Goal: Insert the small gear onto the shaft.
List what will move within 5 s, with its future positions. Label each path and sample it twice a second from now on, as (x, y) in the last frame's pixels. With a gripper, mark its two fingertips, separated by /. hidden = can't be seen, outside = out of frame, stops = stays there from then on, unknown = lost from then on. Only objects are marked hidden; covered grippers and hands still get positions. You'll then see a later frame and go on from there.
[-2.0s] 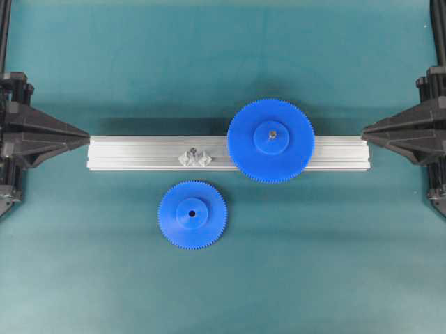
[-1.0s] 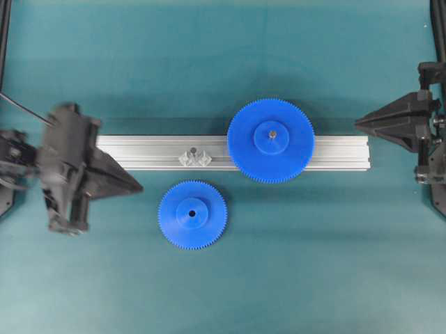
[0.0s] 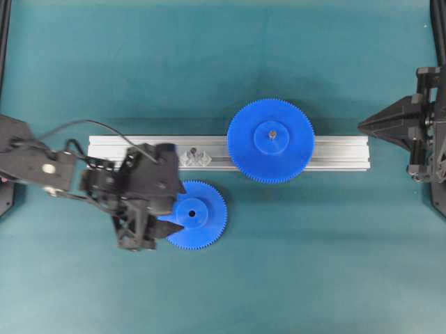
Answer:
small blue gear: (192, 214) (192, 214) (192, 214) (192, 214) (192, 214) (192, 214) (192, 214) (192, 214) (191, 214) (185, 212) (183, 204)
robot's left gripper: (190, 190)/(186, 235) (198, 193)/(195, 239) (199, 194)/(196, 239) (199, 190)/(197, 235) (199, 191)/(198, 235) (200, 192)/(199, 237) (201, 193)/(200, 237) (194, 194)/(192, 236) (189, 197)/(188, 232) (196, 194)/(194, 230) (192, 186)/(191, 224)

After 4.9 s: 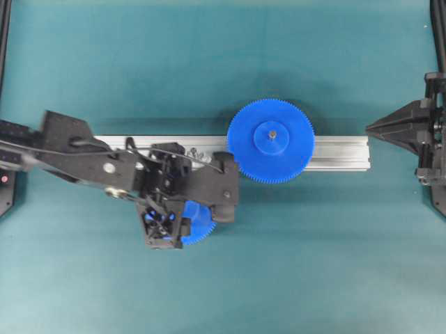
small blue gear: (183, 209) (187, 181) (192, 160) (196, 147) (197, 147) (197, 148) stops
robot's left gripper: (194, 189)/(193, 227) (194, 158)/(194, 198) (201, 130)/(199, 170) (207, 123)/(206, 162) (202, 129)/(200, 166) (209, 130)/(207, 167) (201, 130)/(200, 167) (202, 131)/(201, 167) (206, 134)/(206, 170) (206, 132)/(205, 169) (203, 127)/(203, 171)

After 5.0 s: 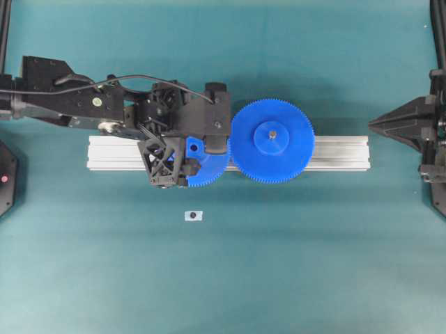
robot's left gripper: (203, 127)/(203, 171) (197, 128)/(200, 171) (196, 128)/(199, 171) (191, 128)/(194, 172) (187, 131)/(189, 175) (187, 128)/(189, 172) (195, 120)/(197, 166) (200, 111)/(205, 158) (157, 108)/(163, 156) (124, 126)/(126, 174) (105, 126)/(107, 172)

